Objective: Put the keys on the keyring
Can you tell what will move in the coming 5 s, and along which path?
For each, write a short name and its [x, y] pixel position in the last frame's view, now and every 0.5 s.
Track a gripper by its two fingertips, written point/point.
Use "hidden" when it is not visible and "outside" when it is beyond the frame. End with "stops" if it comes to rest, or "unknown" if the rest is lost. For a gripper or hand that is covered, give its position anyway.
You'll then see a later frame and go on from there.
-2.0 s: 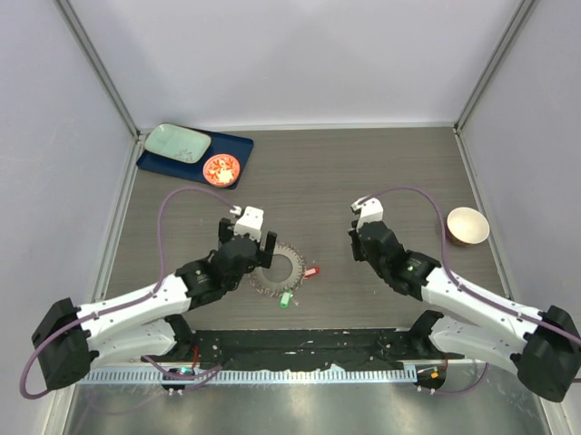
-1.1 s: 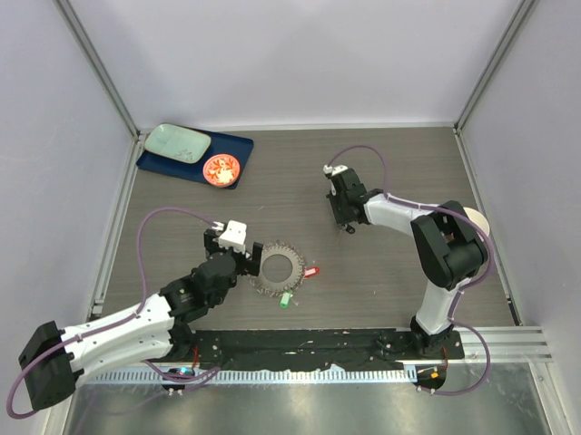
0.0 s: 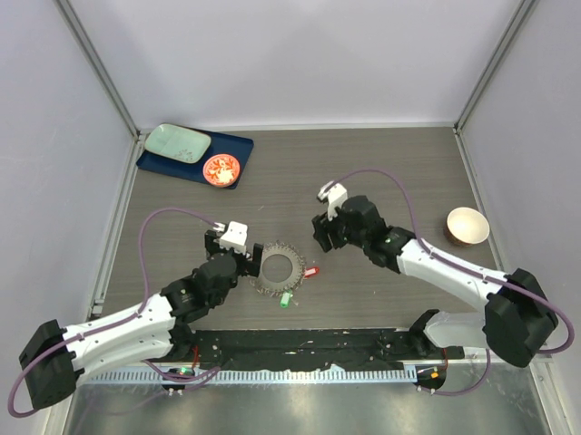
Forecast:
red-tagged key: [310, 272] [310, 272] [306, 270] [306, 267] [305, 269] [303, 274] [300, 279] stops
robot's right gripper: [315, 236]/[331, 224] [307, 266]/[316, 254] [291, 261]/[297, 253] [290, 244]/[295, 237] [296, 258]/[299, 254] [293, 278]/[295, 274] [283, 251]/[285, 245] [280, 252]/[283, 246] [280, 255]/[282, 248] [282, 248]/[282, 248] [287, 248]/[287, 248]

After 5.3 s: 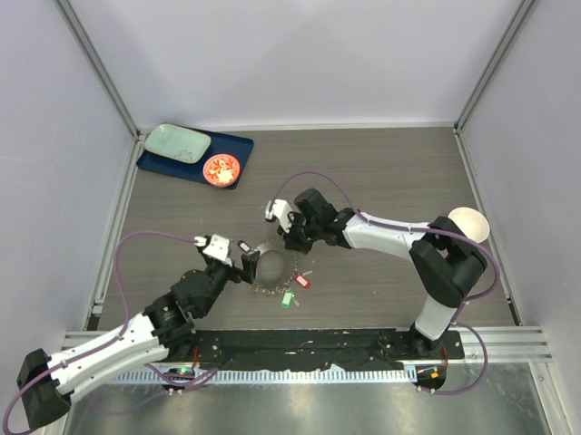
metal disc with keyrings: [272, 266] [272, 267] [272, 267] [272, 267] [272, 267] [272, 267] [272, 267] [272, 267] [272, 267] [274, 267] [284, 257]
black key tag with white label: [244, 247] [244, 246] [244, 245] [243, 245] [243, 245] [243, 245] [243, 245] [243, 245] [243, 245] [244, 244] [265, 240]
robot's left gripper: [229, 239]/[258, 250] [231, 239]/[260, 251] [231, 239]/[260, 251] [231, 239]/[260, 251] [231, 240]/[260, 252] [232, 240]/[260, 252] [232, 241]/[261, 253] [233, 241]/[261, 253] [233, 241]/[261, 253] [233, 241]/[261, 253] [245, 242]/[270, 262]

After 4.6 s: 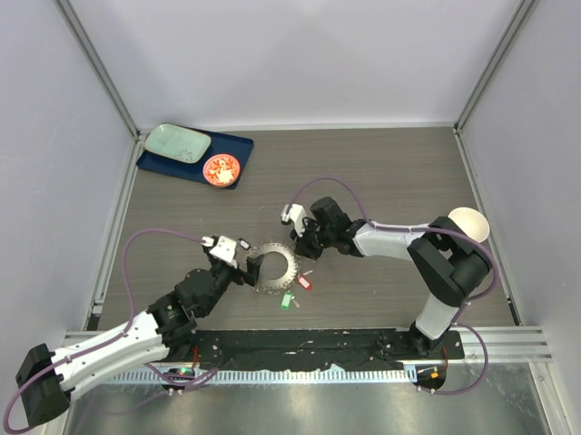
metal disc with keyrings: [274, 266] [289, 254] [304, 263] [306, 265] [308, 268] [311, 269] [311, 271] [312, 274] [310, 275] [306, 267] [283, 265]
red-tagged key: [305, 281] [306, 273] [323, 288] [324, 289] [325, 290] [327, 292] [327, 292] [327, 294] [325, 295] [322, 287] [300, 284]
green-tagged key: [288, 301] [285, 288] [306, 299] [310, 298] [315, 298] [317, 299] [317, 299] [319, 302] [313, 306] [315, 294] [295, 292]
black key tag with white label: [244, 244] [273, 238] [289, 246] hidden hidden hidden hidden hidden hidden hidden hidden
robot's left gripper: [234, 240]/[262, 254] [246, 241]/[270, 265] [271, 244]/[288, 276] [298, 242]/[303, 263] [301, 253]/[304, 265] [305, 248]/[308, 260] [308, 252]/[310, 261] [310, 256]/[310, 258] [311, 255]/[311, 257] [306, 253]/[306, 254] [278, 247]/[278, 248]
robot's right gripper: [295, 253]/[296, 252] [295, 241]/[295, 240] [310, 246]/[310, 246] [314, 253]/[314, 253] [313, 255]/[313, 255] [312, 256]/[312, 255] [312, 256]/[312, 255] [313, 258]/[313, 258] [314, 259]/[314, 258] [312, 256]/[315, 244] [322, 222]/[350, 205]

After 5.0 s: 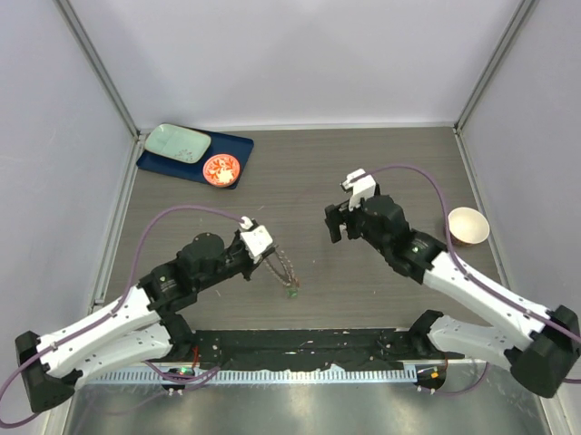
metal disc with keyrings: [280, 266] [259, 267] [255, 268] [257, 267] [254, 267] [253, 267] [253, 267] [253, 266] [254, 269] stops
red-tagged key: [297, 284] [276, 283] [273, 283] [276, 282] [272, 280] [271, 279] [271, 279] [271, 279] [272, 282] [272, 290] [263, 288]
green-tagged key: [292, 293] [270, 288] [266, 292] [272, 290] [265, 287] [264, 287] [264, 286] [263, 285] [266, 290] [266, 297] [258, 292]
black-headed silver key: [345, 227] [344, 230] [344, 230] [346, 229] [340, 229] [338, 245] [333, 246] [327, 239] [327, 238] hidden hidden
robot's left gripper: [274, 247]/[274, 248] [247, 249]/[248, 249] [246, 251]/[246, 251] stops
robot's right gripper: [328, 219]/[356, 205] [340, 223]/[359, 214] [336, 224]/[344, 218] [338, 222]/[339, 221] [338, 221]/[338, 221] [339, 249]/[339, 249] [323, 244]/[324, 244] [312, 243]/[315, 237] [313, 239]/[317, 233] [324, 245]/[328, 239] [316, 238]/[319, 233]

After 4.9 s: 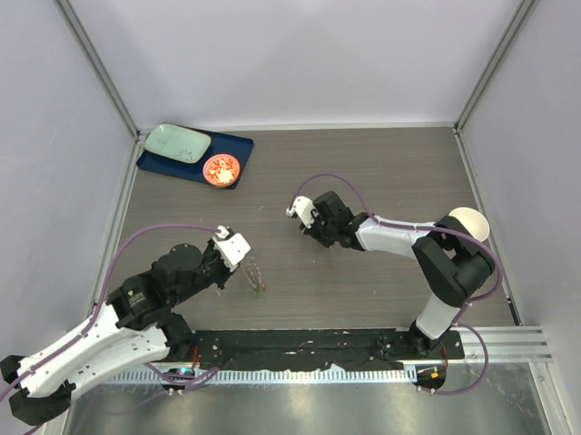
black-headed silver key: hidden hidden [334, 244] [337, 245] [326, 242] [325, 246] [325, 251] stops
robot's right gripper: [316, 237]/[319, 233] [319, 240]/[321, 237] [323, 238]/[323, 238] [331, 244]/[331, 244] [317, 237]/[317, 237] [314, 251]/[315, 249] [313, 252]/[315, 248] [313, 244]/[315, 238] [319, 247]/[321, 243] [315, 244]/[319, 239] [325, 250]/[331, 246]

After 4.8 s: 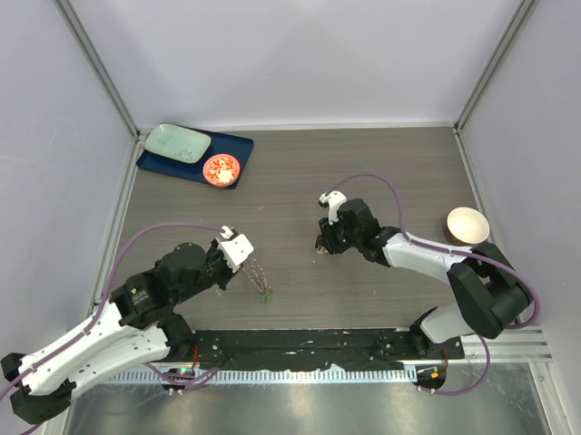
black-headed silver key: [321, 248] hidden hidden hidden hidden [315, 243] [314, 244] hidden hidden [308, 253] [308, 253]
robot's right gripper: [321, 243]/[328, 239] [323, 257]/[329, 254] [309, 256]/[316, 252] [322, 256]/[335, 250] [286, 262]/[297, 255] [305, 228]/[318, 223] [307, 239]/[319, 235] [304, 262]/[316, 259] [310, 245]/[321, 239] [317, 250]/[325, 246] [313, 246]/[320, 243]

